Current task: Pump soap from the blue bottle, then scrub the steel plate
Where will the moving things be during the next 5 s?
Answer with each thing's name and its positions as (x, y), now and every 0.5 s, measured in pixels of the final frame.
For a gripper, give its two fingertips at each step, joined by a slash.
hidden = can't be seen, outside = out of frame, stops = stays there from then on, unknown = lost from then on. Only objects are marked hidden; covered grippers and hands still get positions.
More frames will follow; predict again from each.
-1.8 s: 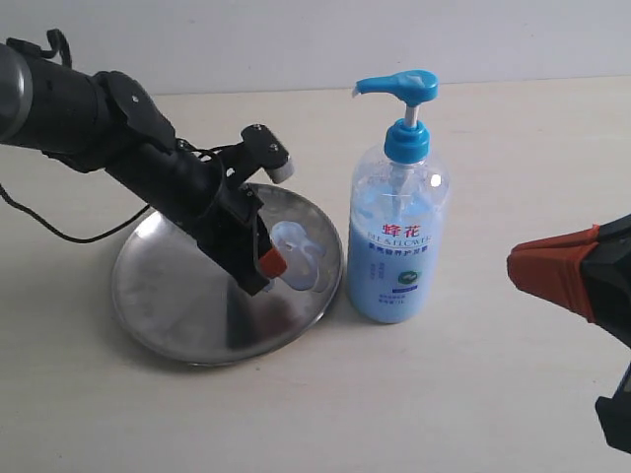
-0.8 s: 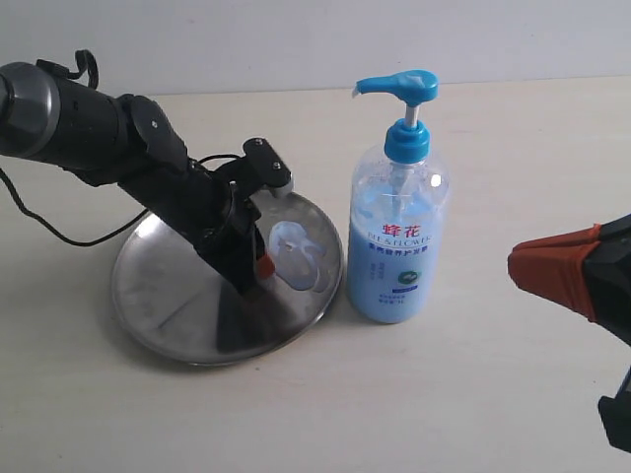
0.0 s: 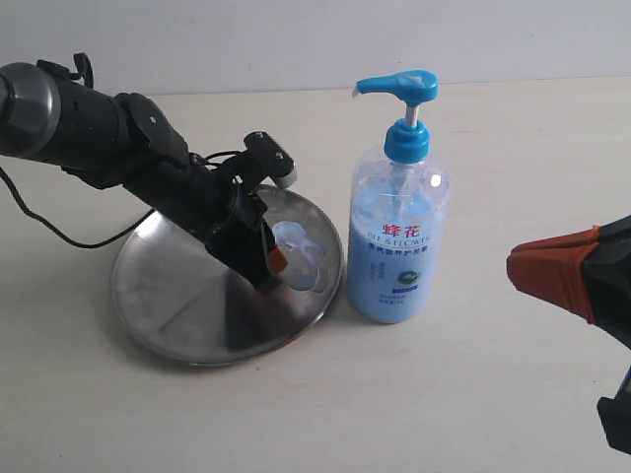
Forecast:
left gripper: (283, 268)/(286, 262) (269, 260)/(272, 255) (263, 279)/(266, 274) (272, 275)/(275, 269) (264, 269)/(268, 264) (274, 262)/(278, 257) (279, 233)/(283, 228) (290, 229)/(294, 225) (286, 233)/(290, 229) (264, 239)/(268, 236) (268, 228)/(272, 224)

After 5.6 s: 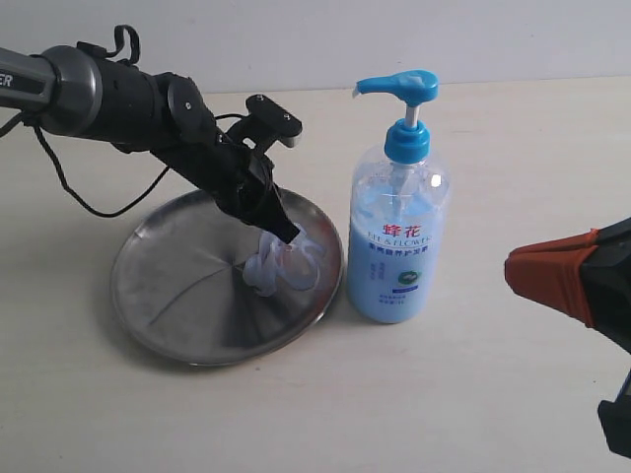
left gripper: (273, 215)/(277, 211) (266, 238)/(270, 234) (259, 261)/(264, 257) (256, 266)/(260, 263) (264, 219)/(268, 216) (255, 255)/(260, 252) (249, 285)/(255, 281) (256, 243)/(260, 240) (259, 219)/(263, 216) (248, 253)/(253, 250) (240, 297)/(246, 294)
right gripper: (506, 269)/(510, 257) (505, 269)/(509, 258) (505, 270)/(509, 258) (505, 270)/(509, 258) (504, 270)/(509, 258) (503, 271)/(508, 259) (503, 272)/(508, 260) (503, 272)/(508, 260) (503, 272)/(508, 260) (502, 273)/(507, 261) (500, 282)/(504, 270)

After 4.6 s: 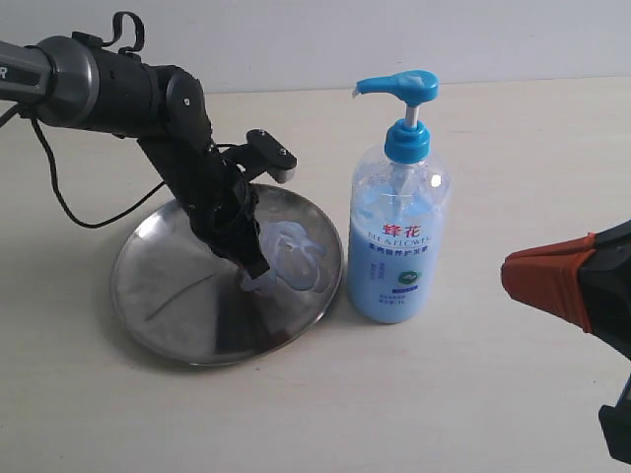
left gripper: (245, 265)/(249, 262) (245, 285)/(251, 282) (267, 240)/(272, 238) (264, 245)/(268, 242) (242, 278)/(247, 275) (257, 248)/(262, 245) (266, 234)/(270, 231) (235, 282)/(241, 279) (238, 288)/(243, 285) (263, 244)/(268, 241) (270, 234)/(274, 231)
right gripper: (502, 273)/(507, 261) (499, 283)/(503, 271) (496, 288)/(500, 275) (495, 289)/(499, 276) (495, 293)/(500, 280) (495, 295)/(499, 283) (494, 295)/(499, 283) (496, 301)/(500, 288) (497, 303)/(501, 290) (493, 306)/(498, 294) (492, 307)/(496, 295)

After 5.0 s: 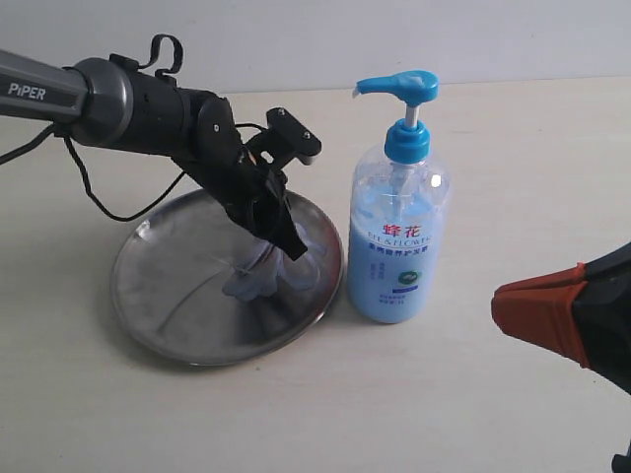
left gripper: (272, 230)/(276, 227) (246, 295)/(252, 292) (244, 305)/(251, 302) (272, 234)/(277, 231) (255, 227)/(260, 224) (223, 230)/(228, 226) (194, 195)/(198, 189) (148, 167)/(154, 152) (24, 110)/(27, 91) outside outside
right gripper: (492, 307)/(496, 295) (492, 307)/(496, 295) (492, 308)/(497, 296) (492, 308)/(497, 296) (492, 308)/(497, 296) (494, 307)/(498, 295) (498, 302)/(503, 289) (501, 298)/(505, 286) (560, 256)/(566, 239) outside outside

